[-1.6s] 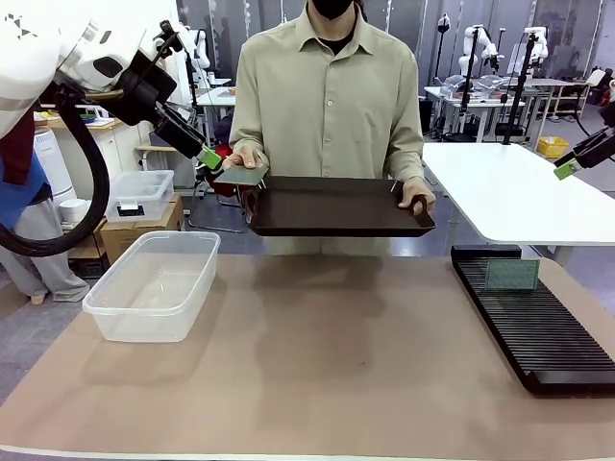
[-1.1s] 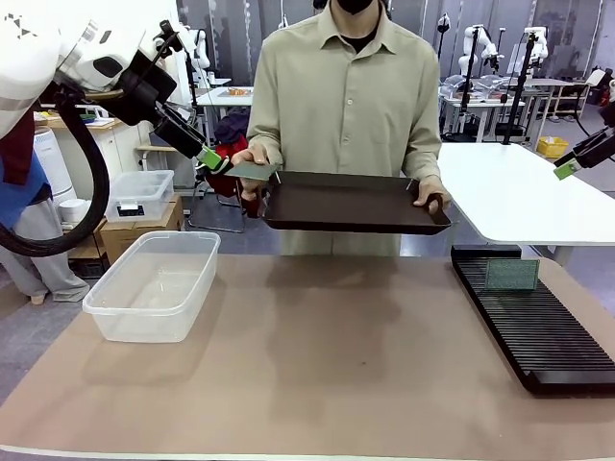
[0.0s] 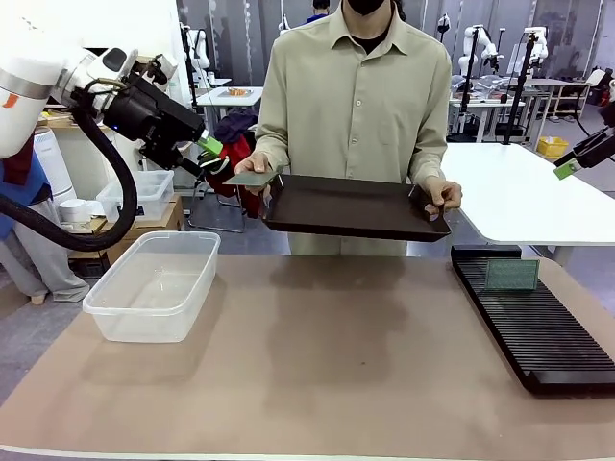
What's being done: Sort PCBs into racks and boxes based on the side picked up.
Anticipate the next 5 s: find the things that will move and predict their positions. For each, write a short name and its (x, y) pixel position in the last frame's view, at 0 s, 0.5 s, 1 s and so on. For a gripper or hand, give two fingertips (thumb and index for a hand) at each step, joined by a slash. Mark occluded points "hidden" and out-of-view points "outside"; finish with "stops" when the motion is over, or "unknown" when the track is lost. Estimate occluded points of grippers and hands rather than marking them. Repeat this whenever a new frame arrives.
green circuit board: (250, 179) (249, 179) (249, 179) (240, 177) (234, 181) (229, 182) stops
dark brown tray: (357, 207) (357, 206) (358, 205) (357, 203) (353, 199) (356, 202) (358, 202) (358, 202) (357, 202) (354, 200) (345, 202)
hand on the left: (260, 171)/(236, 173) (259, 169)/(234, 170) (258, 167)/(231, 168) (249, 164)/(224, 165) (245, 167)/(222, 166) (242, 169)/(219, 164) (241, 168)/(216, 162) (241, 167)/(215, 161) (249, 170)/(224, 168) (268, 179)/(246, 187) (272, 198)/(251, 204)
hand on the right: (439, 203)/(448, 205) (429, 200)/(444, 205) (419, 197)/(440, 205) (415, 198)/(436, 207) (414, 195)/(434, 204) (416, 197)/(437, 206) (417, 197)/(440, 207) (417, 197)/(440, 207) (416, 196)/(439, 206) (415, 195)/(437, 204) (406, 193)/(427, 203)
robot's left gripper: (219, 152)/(199, 172) (223, 153)/(205, 177) (220, 143)/(211, 187) (229, 156)/(220, 198) (235, 159)/(228, 197) (232, 171)/(229, 183) (231, 176)/(230, 183) stops

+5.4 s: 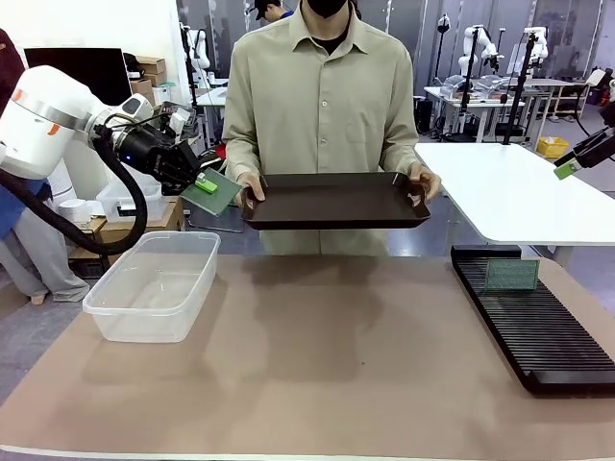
green circuit board: (211, 192) (205, 194) (187, 221) (165, 254) (172, 269) (179, 278) (180, 288) (177, 299) stops
dark brown tray: (335, 201) (344, 199) (350, 201) stops
hand on the left: (262, 199)/(241, 203) (272, 197)/(251, 201) (278, 198)/(256, 202) (283, 200)/(260, 203) (282, 197)/(259, 200) (280, 194)/(258, 197) (282, 194)/(260, 197) (283, 193)/(261, 195) (282, 193)/(260, 196) (280, 195)/(259, 199) (280, 198)/(259, 201)
hand on the right: (412, 179)/(423, 195) (429, 181)/(438, 193) (438, 185)/(445, 194) (444, 189)/(451, 197) stops
robot's left gripper: (214, 189)/(213, 191) (209, 189)/(209, 191) (181, 222)/(180, 223) (166, 250)/(165, 251) (172, 265)/(170, 266) (178, 275)/(177, 276) (183, 270)/(169, 277) (182, 254)/(154, 266) (181, 237)/(153, 245) (181, 239)/(152, 247) (179, 235)/(151, 242)

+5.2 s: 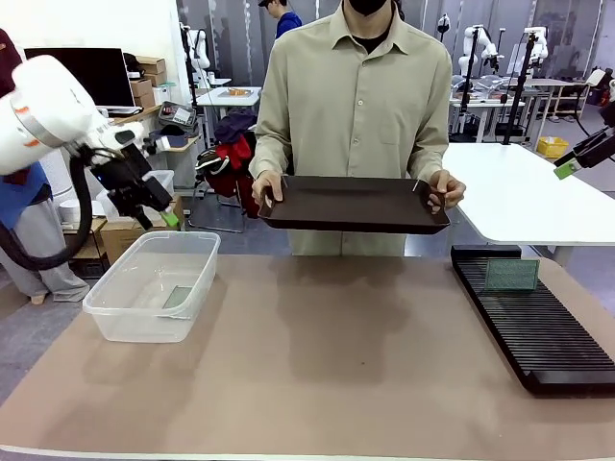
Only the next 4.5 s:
hand on the left: (280, 200)/(258, 202) (278, 202)/(256, 204) (278, 205)/(257, 208) (278, 207)/(257, 210) (276, 209)/(256, 211) (275, 210)/(255, 212) (275, 211)/(255, 213) (274, 211)/(255, 213) stops
robot's left gripper: (172, 222)/(148, 226) (153, 182)/(144, 176) (147, 153)/(146, 144) (139, 153)/(140, 147) (139, 146)/(137, 141) (141, 134)/(137, 131) stops

